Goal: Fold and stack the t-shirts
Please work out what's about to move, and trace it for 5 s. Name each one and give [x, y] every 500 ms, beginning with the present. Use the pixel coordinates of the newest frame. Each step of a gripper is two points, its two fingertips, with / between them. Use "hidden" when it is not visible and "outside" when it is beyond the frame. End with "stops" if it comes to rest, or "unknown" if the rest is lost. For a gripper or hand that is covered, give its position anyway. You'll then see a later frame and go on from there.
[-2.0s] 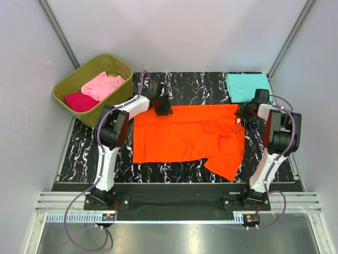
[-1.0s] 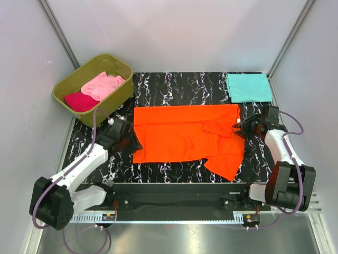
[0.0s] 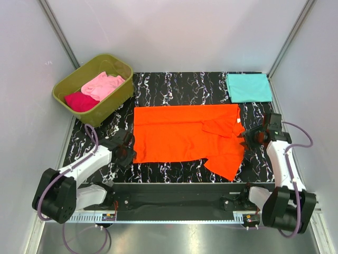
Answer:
orange t-shirt: [192, 135] [192, 135] [192, 135] [192, 135] [192, 135] [192, 135] [192, 134] [191, 129] [190, 125] [189, 124] [188, 123]
robot's left gripper: [130, 165]/[134, 158] [135, 162]/[140, 155] [137, 161]/[141, 155] [133, 161]/[137, 155] [135, 163]/[137, 160] [136, 158]/[136, 158] [134, 153]/[134, 153] [131, 143]/[131, 143] [132, 133]/[132, 133] [132, 128]/[132, 128] [132, 126]/[132, 126]
robot's right gripper: [238, 137]/[241, 143] [242, 152]/[246, 160] [241, 156]/[244, 162] [241, 157]/[243, 160] [242, 158]/[242, 159] [243, 155]/[243, 155] [245, 150]/[245, 150] [245, 140]/[245, 140] [243, 129]/[243, 129] [240, 122]/[240, 122] [237, 123]/[237, 123]

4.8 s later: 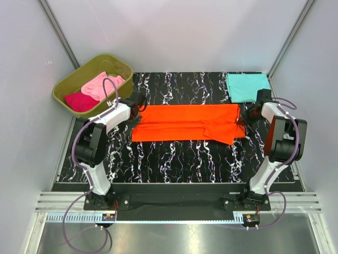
robot's left gripper: [133, 126]/[133, 126] [132, 124]/[132, 124] [131, 122]/[132, 121] [130, 115]/[133, 112] [136, 131]/[140, 129] [134, 137]/[138, 135] [137, 133]/[142, 131] [132, 136]/[136, 134] [130, 134]/[134, 132] [142, 115]/[151, 114] [150, 124]/[158, 124]
robot's right gripper: [238, 123]/[238, 123] [237, 121]/[237, 121] [237, 115]/[237, 115] [238, 109]/[240, 111] [221, 117]/[222, 119] [225, 131]/[226, 133] [226, 132]/[228, 134] [223, 130]/[225, 132] [224, 127]/[227, 130] [226, 134]/[231, 139] [226, 142]/[232, 149]

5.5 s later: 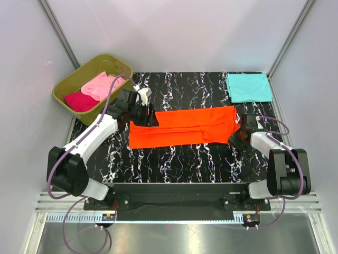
orange t-shirt: [185, 127] [185, 127] [185, 127] [185, 127] [185, 127] [185, 127] [185, 127] [185, 130] [183, 131] [182, 131] [178, 130]
robot's left gripper: [150, 124]/[158, 124] [150, 124]/[158, 125] [150, 125]/[158, 125] [148, 125]/[156, 126] [147, 127]/[155, 127] [149, 126]/[157, 125] [150, 132]/[158, 130] [139, 143]/[147, 140] [144, 131]/[152, 129] [146, 124]/[154, 122] [137, 129]/[144, 127]
robot's right gripper: [229, 142]/[230, 143] [228, 128]/[228, 128] [223, 116]/[223, 116] [220, 111]/[220, 111] [215, 108]/[215, 108] [212, 107]/[216, 111] [217, 116]/[220, 119] [231, 131]/[232, 133] [233, 126]/[235, 128] [227, 113]/[229, 116] [226, 109]/[227, 110]

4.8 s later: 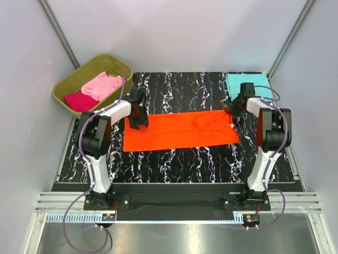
orange t-shirt: [180, 131] [176, 129] [173, 130] [169, 131] [169, 131] [170, 129] [171, 127] [173, 124] stops
robot's left gripper: [138, 129]/[146, 127] [134, 134]/[142, 131] [128, 147]/[137, 142] [141, 134]/[150, 132] [149, 145]/[157, 143] [151, 144]/[159, 143] [150, 138]/[159, 137] [144, 142]/[153, 141] [142, 134]/[151, 134] [138, 130]/[147, 129] [140, 130]/[148, 129]
robot's right gripper: [226, 111]/[228, 113] [221, 104]/[222, 105] [202, 93]/[204, 94] [209, 85]/[215, 90] [215, 117]/[221, 123] [215, 119]/[220, 123] [218, 109]/[218, 109] [215, 96]/[220, 100] [195, 124]/[201, 129] [164, 157]/[170, 161] [161, 165]/[163, 166]

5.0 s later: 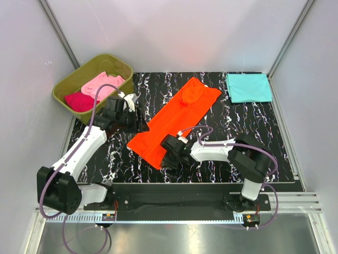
orange t-shirt: [174, 123] [182, 132] [188, 135] [188, 135] [188, 135] [188, 135] [188, 135] [188, 135] [188, 135] [190, 134] [191, 132]
robot's left gripper: [140, 130]/[149, 129] [147, 145]/[156, 146] [153, 159]/[162, 161] [157, 163]/[162, 164] [160, 165]/[160, 165] [157, 162]/[162, 162] [164, 160]/[165, 160] [169, 160]/[170, 160] [183, 164]/[184, 165] [186, 168]/[186, 168] [191, 161]/[193, 161]
robot's right gripper: [162, 165]/[163, 166] [190, 179]/[190, 179] [205, 182]/[208, 183] [194, 160]/[196, 161] [188, 166]/[189, 166] [183, 161]/[186, 161] [200, 122]/[203, 123] [211, 95]/[211, 95] [210, 97]/[210, 97] [211, 95]/[211, 96] [210, 91]/[211, 91]

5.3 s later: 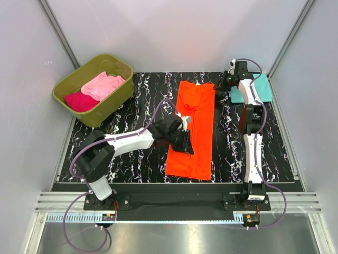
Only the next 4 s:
robot's left gripper: [191, 153]/[193, 153] [181, 148]/[184, 148] [177, 150]/[179, 150] [165, 149]/[170, 149] [161, 161]/[167, 161] [166, 168]/[170, 169] [164, 169]/[168, 169] [162, 161]/[167, 162] [161, 163]/[166, 164]
robot's right gripper: [214, 89]/[214, 89] [215, 87]/[215, 87] [214, 86]/[214, 86] [219, 86]/[220, 87] [227, 78]/[232, 84] [208, 154]/[217, 160] [194, 103]/[194, 103] [191, 104]/[191, 104] [192, 112]/[192, 112]

